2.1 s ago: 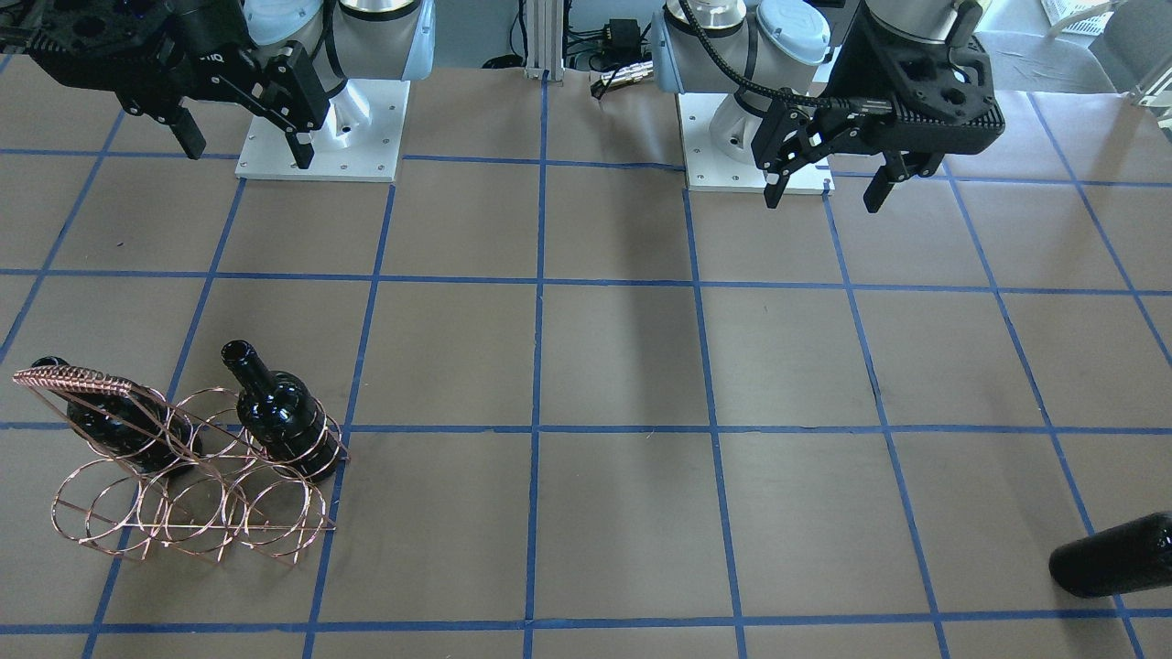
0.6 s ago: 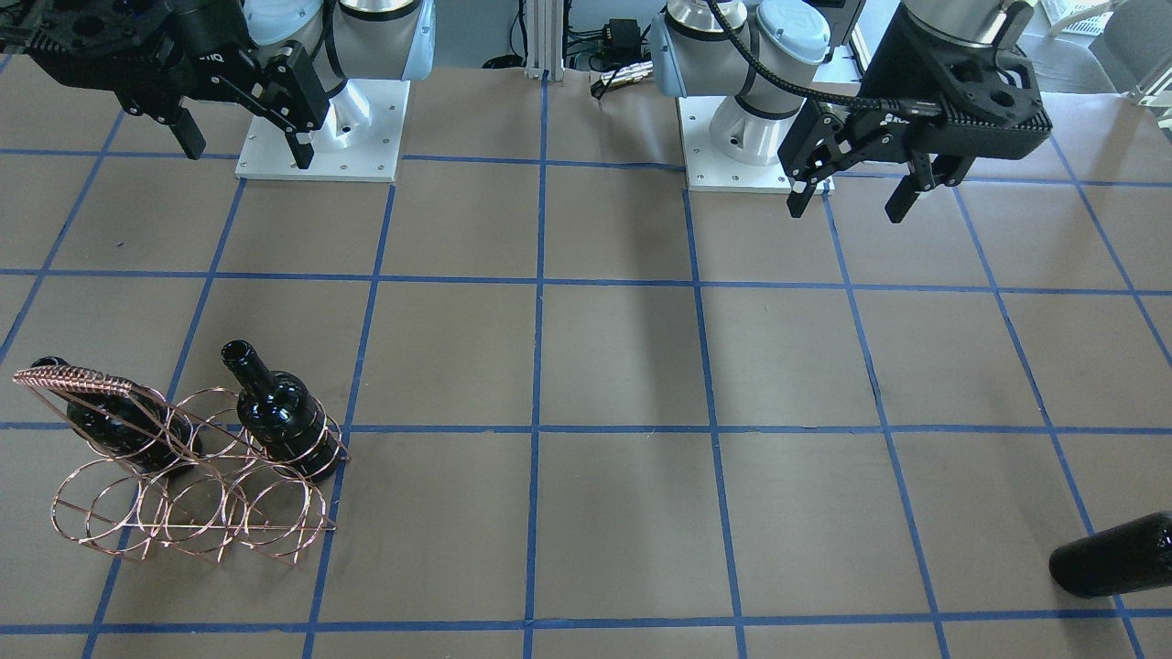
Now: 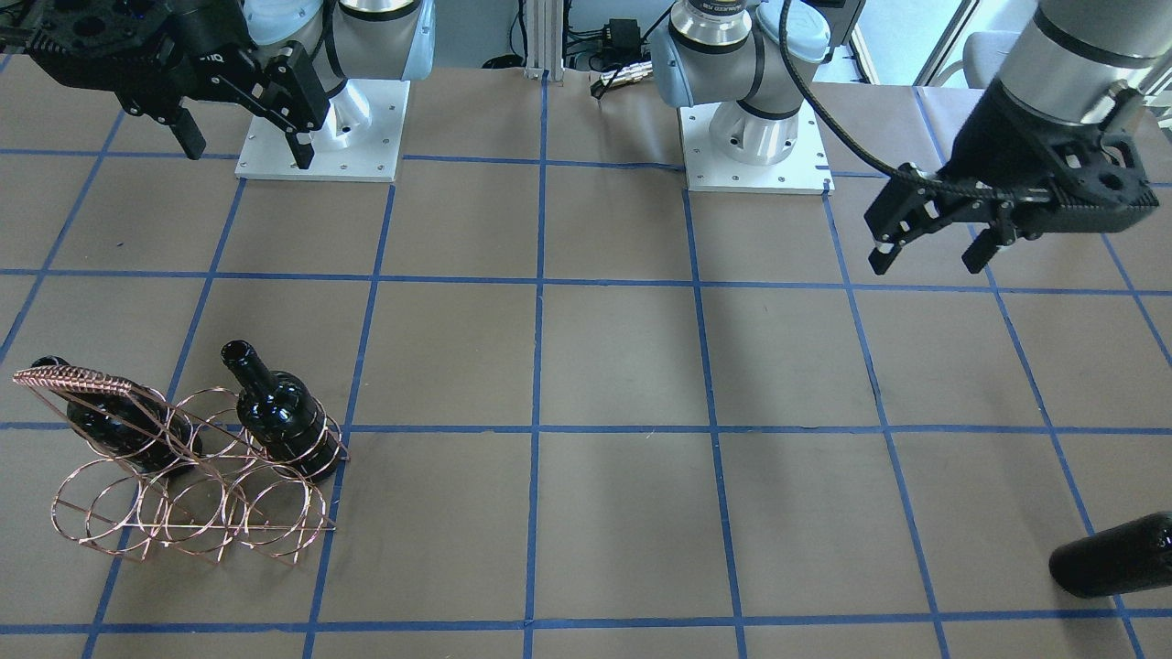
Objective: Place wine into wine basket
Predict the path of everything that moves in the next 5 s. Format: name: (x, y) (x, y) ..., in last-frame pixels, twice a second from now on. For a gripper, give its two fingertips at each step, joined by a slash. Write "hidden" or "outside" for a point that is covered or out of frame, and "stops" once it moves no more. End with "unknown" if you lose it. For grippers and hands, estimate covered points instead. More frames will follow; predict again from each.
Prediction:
robot's left gripper: (964, 268)/(879, 269) (1101, 349)/(1023, 358) outside/(1163, 415) outside outside outside outside outside outside outside outside

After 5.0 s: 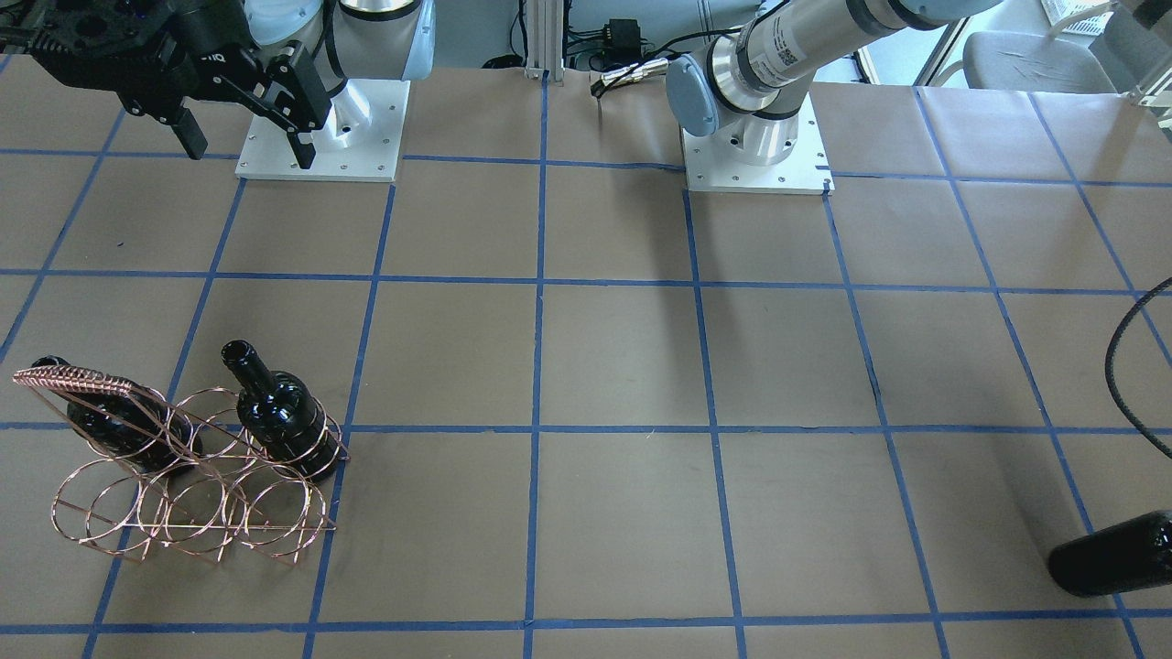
dark wine bottle: (1126, 553) (1112, 543) (993, 500) (860, 453) (768, 416) (744, 398) (720, 381) (703, 368) stops
robot's left gripper: outside outside (1122, 502)/(1092, 505) (948, 435)/(919, 438) (811, 371)/(782, 374) (761, 346)/(734, 350) (739, 340)/(713, 343) (742, 345)/(716, 348) (740, 345)/(715, 348) (739, 346)/(713, 350) (754, 336)/(704, 342)

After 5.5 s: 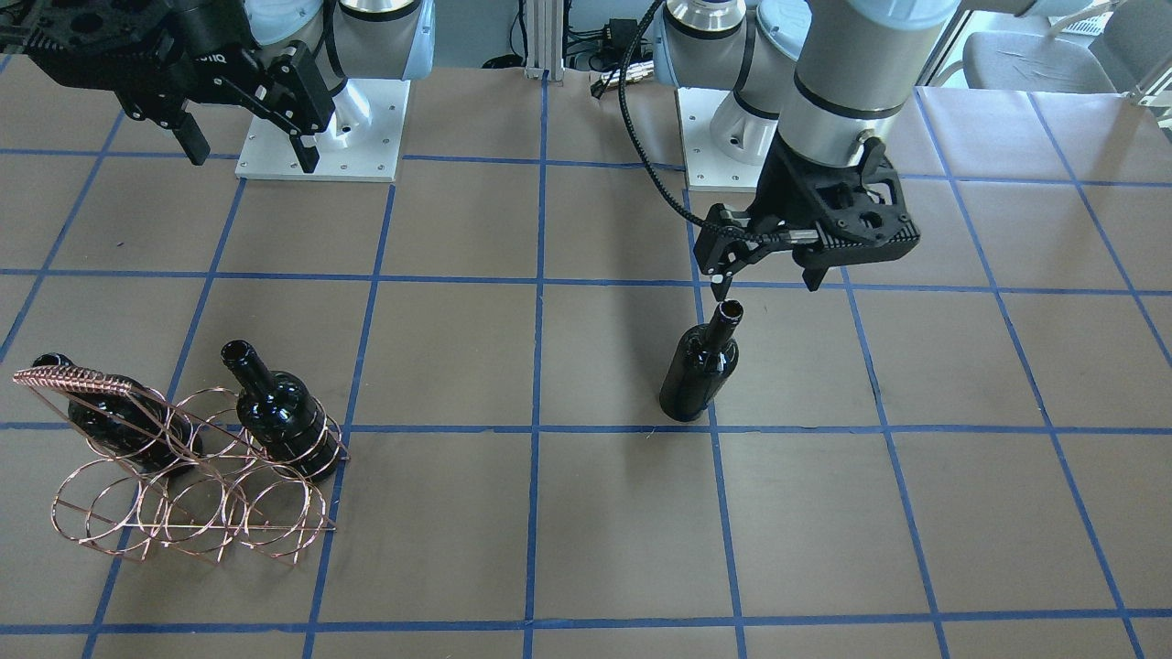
dark wine bottle: (700, 366) (700, 366) (700, 366) (700, 366) (700, 366) (700, 366) (701, 366) (703, 365) (694, 360) (629, 334) (564, 307)
robot's left gripper: (803, 286)/(720, 296) (922, 273)/(832, 282) (1010, 285)/(925, 292) (1032, 281)/(948, 286) (1029, 273)/(948, 279) (1037, 274)/(957, 280) (1037, 277)/(957, 283) (1038, 280)/(958, 286) (1038, 280)/(958, 287) (1031, 273)/(952, 280) (987, 268)/(908, 278)
robot's right gripper: (311, 170)/(211, 160) (389, 198)/(289, 184) (524, 234)/(429, 216) (663, 285)/(571, 270) (739, 317)/(656, 314) (750, 328)/(672, 336) (760, 323)/(687, 333) (750, 326)/(694, 333) (735, 329)/(708, 332) (723, 311)/(695, 314) (626, 281)/(596, 282)

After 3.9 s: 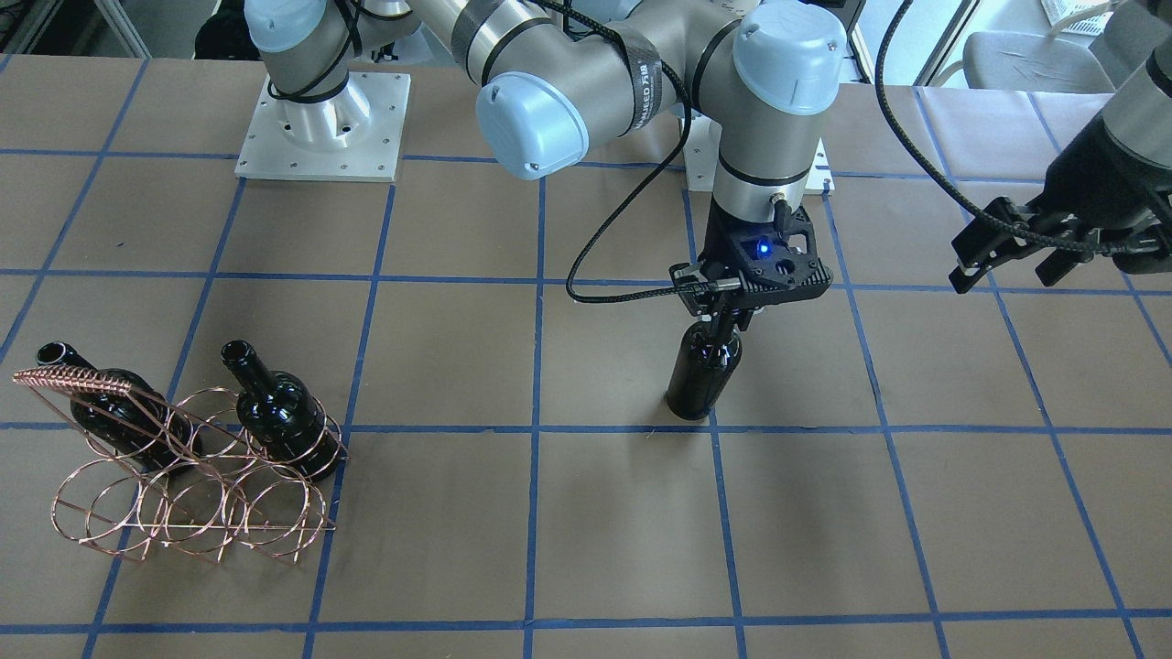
dark wine bottle: (705, 364) (640, 338) (575, 312) (499, 288) (379, 273) (259, 257) (198, 295) (165, 357) (165, 384) (177, 397) (187, 408)
robot's left gripper: (1037, 280)/(958, 287) (1034, 275)/(955, 282) (1000, 270)/(921, 279) (898, 257)/(814, 265) (864, 252)/(777, 257) (846, 256)/(760, 261) stops
robot's right gripper: (736, 329)/(707, 333) (729, 316)/(701, 319) (650, 288)/(620, 289) (504, 235)/(475, 236) (348, 199)/(316, 200) (220, 206)/(187, 206) (139, 233)/(100, 233) (102, 305)/(61, 306) (110, 341)/(70, 343) (115, 352)/(75, 354) (141, 388)/(105, 391)

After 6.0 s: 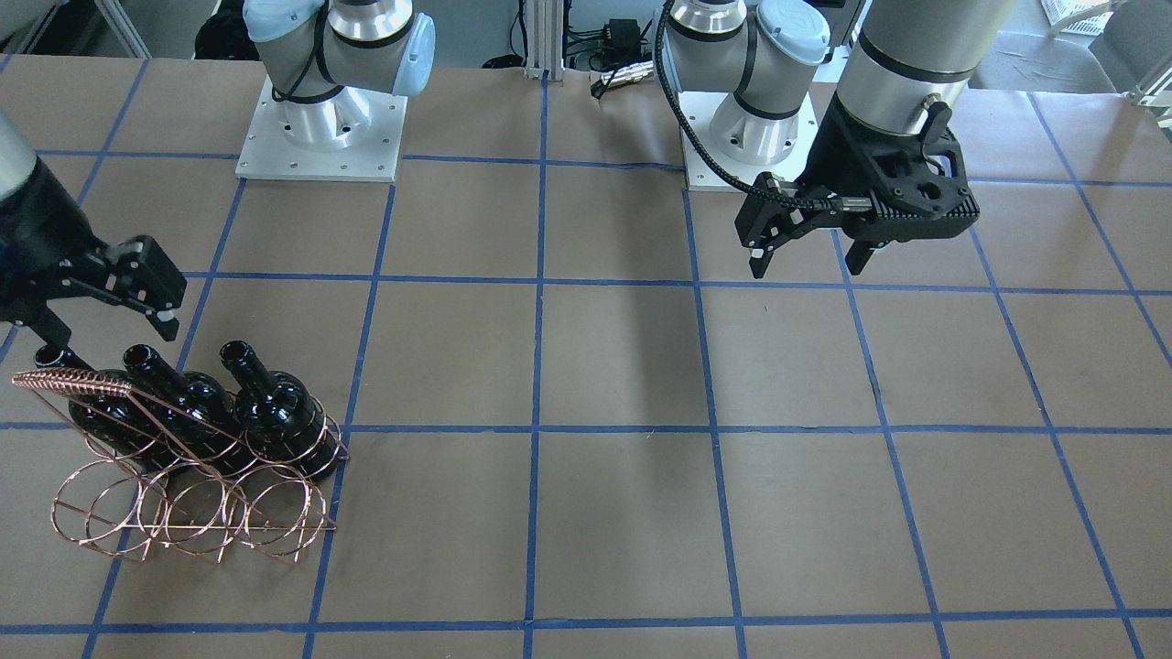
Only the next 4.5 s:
robot's left gripper: (846, 268)/(759, 271) (849, 260)/(761, 263) (851, 249)/(761, 249) (857, 248)/(765, 246) stops
robot's right gripper: (167, 324)/(69, 330) (201, 150)/(91, 150) (250, 138)/(146, 134) (212, 198)/(97, 193) (262, 226)/(156, 222) (322, 230)/(216, 233) (317, 249)/(208, 252) (321, 252)/(215, 255) (326, 247)/(223, 249) (331, 242)/(229, 245)

